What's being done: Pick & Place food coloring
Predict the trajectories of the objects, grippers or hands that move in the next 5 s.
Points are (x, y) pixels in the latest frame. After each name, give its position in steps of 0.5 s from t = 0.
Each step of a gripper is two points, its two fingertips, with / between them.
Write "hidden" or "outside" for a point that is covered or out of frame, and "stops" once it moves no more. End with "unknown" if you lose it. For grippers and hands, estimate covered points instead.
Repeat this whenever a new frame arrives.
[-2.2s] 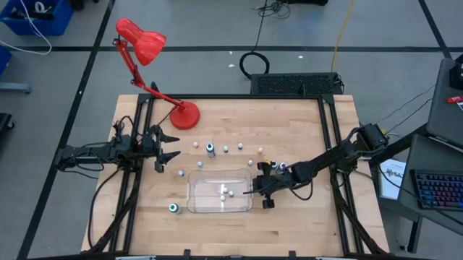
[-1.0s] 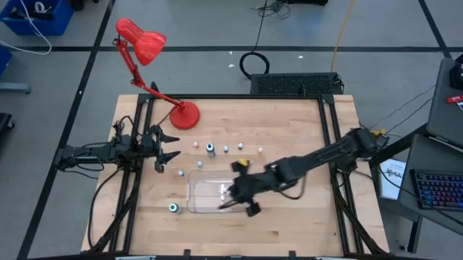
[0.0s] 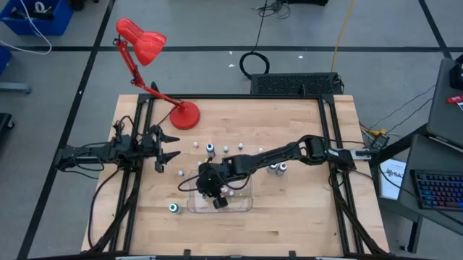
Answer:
robot's right gripper: (202, 195)/(201, 194) (202, 194)/(202, 192) (203, 195)/(202, 193) (204, 198)/(201, 190) (222, 183)/(220, 174) (263, 144)/(263, 136) (263, 148)/(263, 141) (259, 153)/(259, 146) (259, 154)/(259, 147) (259, 152)/(259, 145) (269, 157)/(270, 149)

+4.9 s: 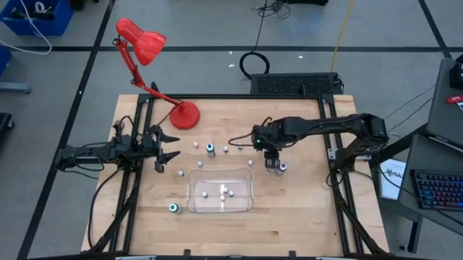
large dark bottle with white cap: (272, 167) hidden hidden hidden hidden hidden hidden hidden hidden (281, 127) hidden
robot's right gripper: (266, 154)/(267, 147) (273, 165)/(274, 157) (272, 168)/(272, 159) (273, 167)/(274, 159) (273, 161)/(273, 156) (279, 138)/(279, 133) (279, 123)/(280, 119) (283, 129)/(285, 125) (282, 128)/(288, 118) (275, 133)/(280, 122) (260, 153)/(260, 139)

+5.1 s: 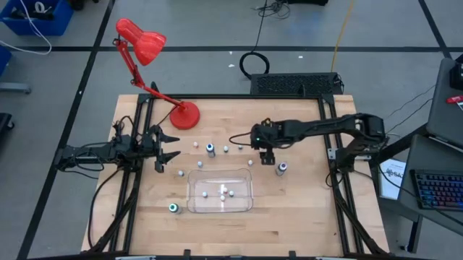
robot's right gripper: (259, 152)/(259, 139) (259, 157)/(259, 144) (259, 156)/(259, 146) (258, 153)/(258, 145) (259, 151)/(259, 147) (258, 150)/(258, 148) (241, 161)/(241, 159) (221, 182)/(221, 180) (219, 179)/(219, 177) (218, 182)/(218, 180) (223, 183)/(223, 182)

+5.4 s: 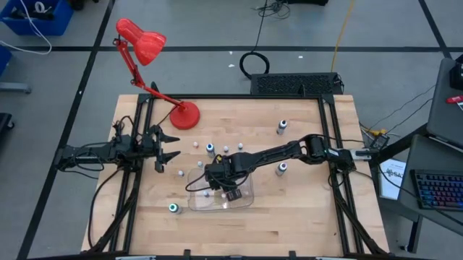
robot's right gripper: (224, 186)/(221, 179) (224, 190)/(221, 182) (223, 189)/(220, 181) (237, 173)/(236, 164) (254, 157)/(254, 148) (252, 162)/(252, 154) (251, 165)/(251, 157) (249, 167)/(249, 160) (248, 168)/(247, 162) (250, 165)/(250, 163) (243, 158)/(243, 156)

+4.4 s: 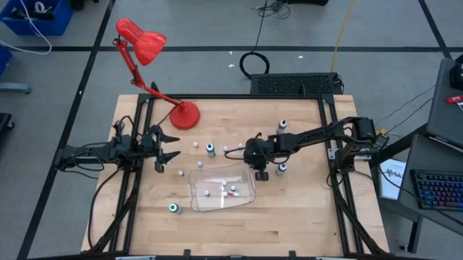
small black food coloring bottle: (233, 188) (233, 188) (233, 189) (233, 189) (234, 189) hidden hidden hidden (243, 193) stops
robot's right gripper: (249, 166)/(249, 164) (247, 156)/(247, 154) (233, 172)/(232, 170) (230, 185)/(230, 183) (229, 183)/(229, 181) (228, 182)/(227, 181) (229, 183)/(229, 180) (228, 184)/(226, 176) (248, 162)/(247, 154) (281, 145)/(282, 139) (290, 144)/(292, 138)

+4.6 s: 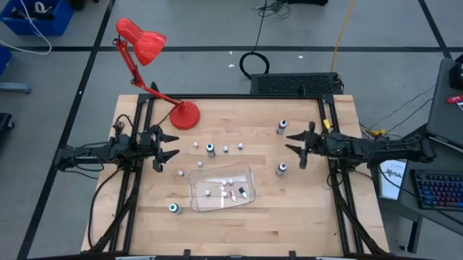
robot's left gripper: (180, 138)/(181, 150) (179, 135)/(180, 146) (180, 139)/(184, 148) (178, 162)/(182, 172) (176, 168)/(182, 177) stops

